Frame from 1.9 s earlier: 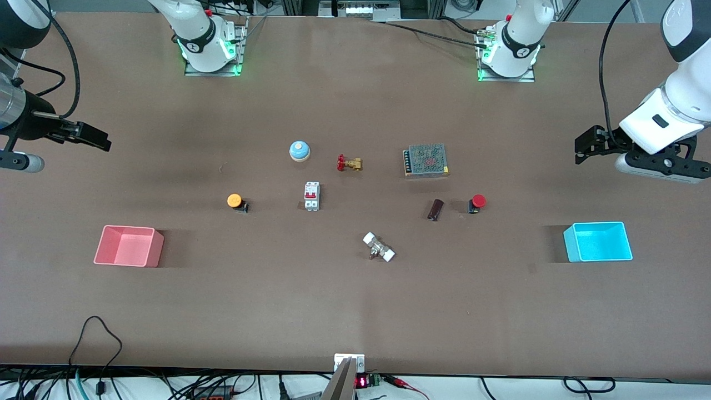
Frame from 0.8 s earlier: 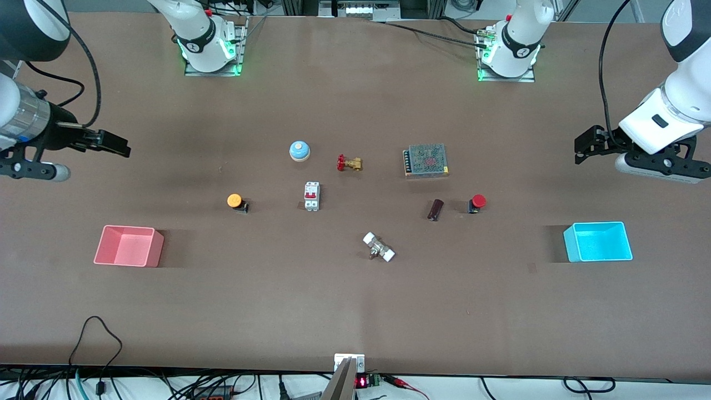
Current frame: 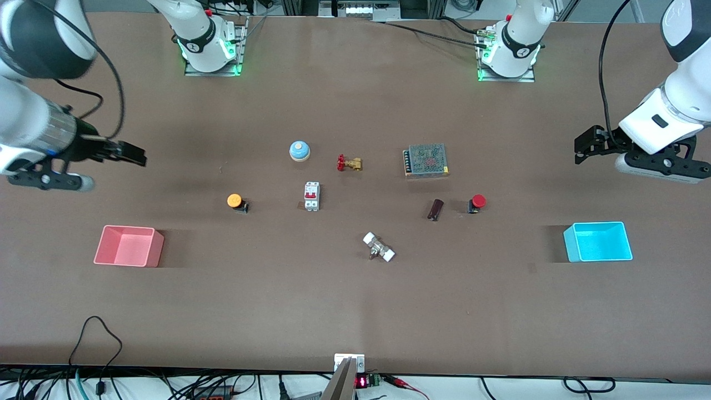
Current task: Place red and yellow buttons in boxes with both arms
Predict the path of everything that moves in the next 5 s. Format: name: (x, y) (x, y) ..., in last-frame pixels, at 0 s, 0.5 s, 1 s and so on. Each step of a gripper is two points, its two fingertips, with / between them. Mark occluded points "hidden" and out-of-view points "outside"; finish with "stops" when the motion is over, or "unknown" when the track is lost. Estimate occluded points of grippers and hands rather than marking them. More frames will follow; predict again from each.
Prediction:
yellow push button: (237, 202) (237, 202) (237, 202) (237, 202) (237, 202) (237, 202) (237, 202) (237, 202) (237, 202) (157, 204) (104, 219)
robot's left gripper: (578, 161)/(622, 168) (577, 161)/(621, 168) (577, 161)/(621, 168) (571, 164)/(614, 171) (535, 194)/(574, 203) (496, 214)/(532, 218) (473, 207)/(507, 208) (467, 206)/(497, 207) (464, 204)/(493, 205) (463, 205)/(488, 206) (469, 206)/(480, 206)
robot's right gripper: (104, 158)/(142, 162) (148, 183)/(183, 184) (178, 193)/(211, 196) (201, 200)/(231, 202) (215, 198)/(244, 199) (221, 197)/(250, 198) (223, 200)/(251, 201) (229, 201)/(248, 202) (233, 202)/(245, 202) (173, 208)/(187, 208) (90, 212)/(105, 212)

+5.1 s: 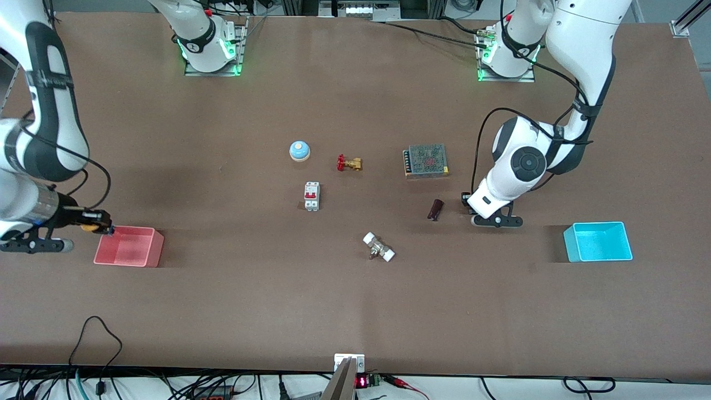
yellow push button: (96, 226) (115, 242) (123, 244) stops
red push button: hidden hidden hidden (610, 234) (606, 237) (598, 238) stops
robot's left gripper: (470, 206)/(481, 207) (513, 216)/(525, 217) (579, 223)/(592, 225) (601, 236)/(614, 237) (598, 239)/(610, 240) (588, 241)/(600, 242) (583, 241)/(600, 242) (590, 241)/(624, 244) (590, 219)/(629, 225) (561, 177)/(605, 182) (564, 166)/(607, 172)
robot's right gripper: (93, 222)/(108, 222) (112, 242)/(126, 242) (123, 244)/(136, 244) (125, 244)/(138, 244) (121, 244)/(143, 244) (112, 244)/(143, 244) (90, 224)/(123, 224) (58, 187)/(97, 185) (54, 148)/(96, 144) (53, 136)/(99, 135) (65, 139)/(111, 136)

